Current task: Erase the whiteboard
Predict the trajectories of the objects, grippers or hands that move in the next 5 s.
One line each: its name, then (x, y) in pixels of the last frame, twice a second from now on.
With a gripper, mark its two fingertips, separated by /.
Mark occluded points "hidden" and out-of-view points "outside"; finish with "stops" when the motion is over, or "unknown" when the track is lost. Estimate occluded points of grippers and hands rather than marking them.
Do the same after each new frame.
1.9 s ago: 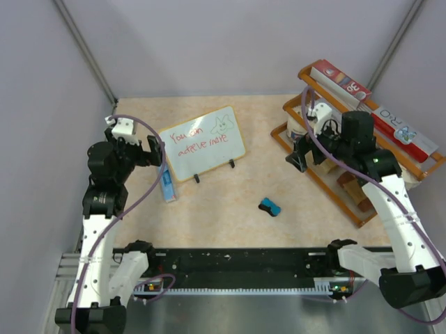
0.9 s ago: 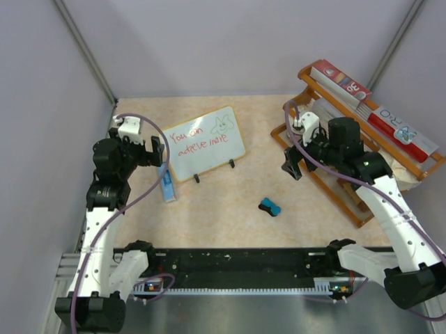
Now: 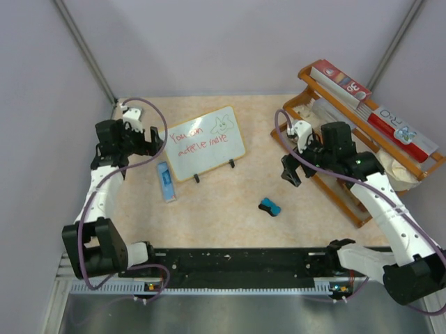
yellow-framed whiteboard: (203, 143) (203, 143) (203, 143) (205, 142) (206, 142) (206, 143) (209, 144) (212, 144) (213, 145) stops
robot's left gripper: (142, 136)/(163, 142) (157, 125)/(170, 130) (167, 128)/(173, 131) (174, 132)/(174, 132) (174, 132)/(174, 132) (175, 136)/(175, 136) (179, 136)/(179, 136) (183, 139)/(183, 139) (184, 142)/(184, 142) (188, 145)/(188, 145) (189, 146)/(189, 147)
robot's right gripper: (282, 175)/(299, 157) (281, 176)/(297, 158) (281, 179)/(297, 161) (281, 183)/(297, 166) (282, 185)/(298, 168) (281, 189)/(297, 172) (281, 190)/(296, 173) (281, 192)/(296, 175) (280, 193)/(295, 177) stops

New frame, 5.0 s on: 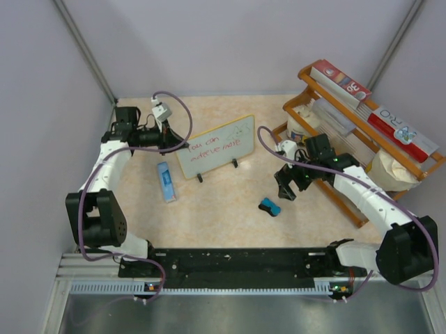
yellow-framed whiteboard: (215, 146) (214, 145) (206, 144) (202, 148) (205, 149) stops
robot's left gripper: (189, 146)/(189, 147) (187, 144)/(187, 144) (180, 161)/(181, 162) (177, 164)/(180, 166) (178, 162)/(178, 162) (178, 160)/(178, 160) (178, 160)/(178, 160) (177, 159)/(178, 160) (176, 159)/(177, 161) (174, 158)/(178, 162) (173, 154)/(179, 160)
robot's right gripper: (279, 195)/(293, 178) (279, 196)/(293, 179) (272, 201)/(285, 184) (269, 206)/(280, 189) (268, 205)/(280, 188) (268, 207)/(280, 190) (266, 210)/(277, 192) (266, 212)/(274, 198) (267, 209)/(272, 201) (268, 207)/(271, 203) (267, 201)/(269, 197)

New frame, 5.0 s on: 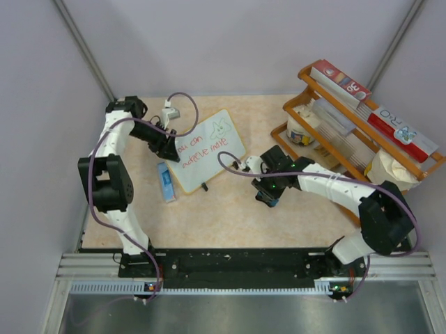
blue and black eraser: (267, 198) (246, 160) (221, 150) (201, 144) (190, 151) (183, 154) (182, 154) (181, 154) (183, 154) (186, 156) (185, 158)
robot's left gripper: (172, 153)/(179, 160) (160, 144)/(170, 152) (162, 150)/(169, 153) (165, 150)/(167, 151) stops
robot's right gripper: (266, 199)/(268, 194) (246, 161)/(249, 157) (218, 149)/(221, 145) (200, 143)/(204, 139) (190, 153)/(193, 148) (182, 155)/(185, 150) (180, 153)/(183, 148) (179, 153)/(183, 148) (180, 148)/(184, 143) (183, 148)/(186, 143) (182, 152)/(185, 148)

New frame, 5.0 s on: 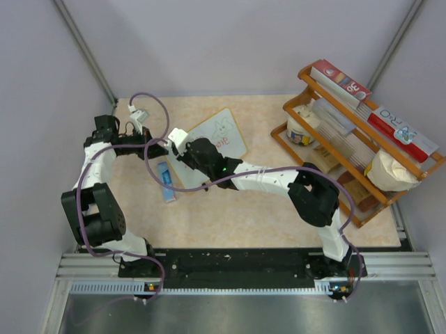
blue and black eraser: (185, 158) (184, 160) (183, 158) (185, 149) (180, 155) (178, 157) (184, 152) (197, 143) (210, 133) (202, 142) (188, 159)
robot's right gripper: (182, 153)/(185, 148) (182, 156)/(185, 152) (183, 154)/(186, 150) (184, 144)/(187, 140) (180, 150)/(183, 146) (176, 154)/(179, 149) (179, 149)/(182, 145) (195, 137)/(199, 133) (210, 126)/(214, 123) (203, 136)/(207, 133) (187, 157)/(191, 153)

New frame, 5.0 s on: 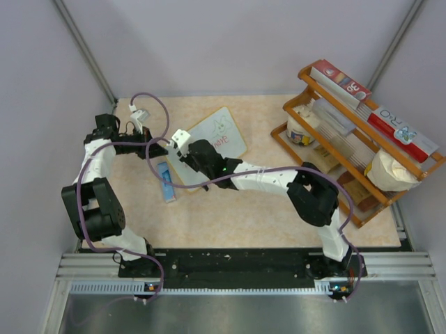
blue and black eraser: (188, 159) (184, 164) (189, 161) (209, 145) (227, 131) (226, 132) (218, 136) (214, 135) (223, 121) (222, 122) (211, 131)
robot's right gripper: (188, 156)/(191, 152) (181, 163)/(184, 159) (187, 159)/(191, 155) (206, 143)/(209, 140) (229, 126)/(233, 124) (230, 127)/(234, 124) (212, 142)/(216, 139) (215, 132)/(218, 129) (225, 122)/(228, 119) (222, 123)/(225, 121) (209, 132)/(213, 129)

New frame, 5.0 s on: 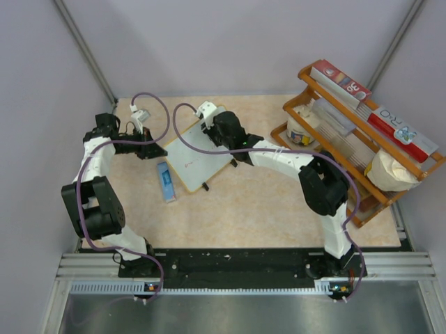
blue and black eraser: (210, 131) (225, 115) (227, 119) (229, 127) (228, 135) (217, 147) (195, 164) (187, 170) (197, 166) (218, 152) (234, 142)
robot's right gripper: (210, 132)/(213, 129) (223, 115)/(227, 112) (225, 118)/(229, 115) (229, 126)/(233, 124) (230, 134)/(234, 131) (218, 147)/(221, 144) (197, 164)/(200, 161) (186, 171)/(189, 167) (194, 165)/(197, 161) (220, 150)/(224, 148) (242, 140)/(245, 137)

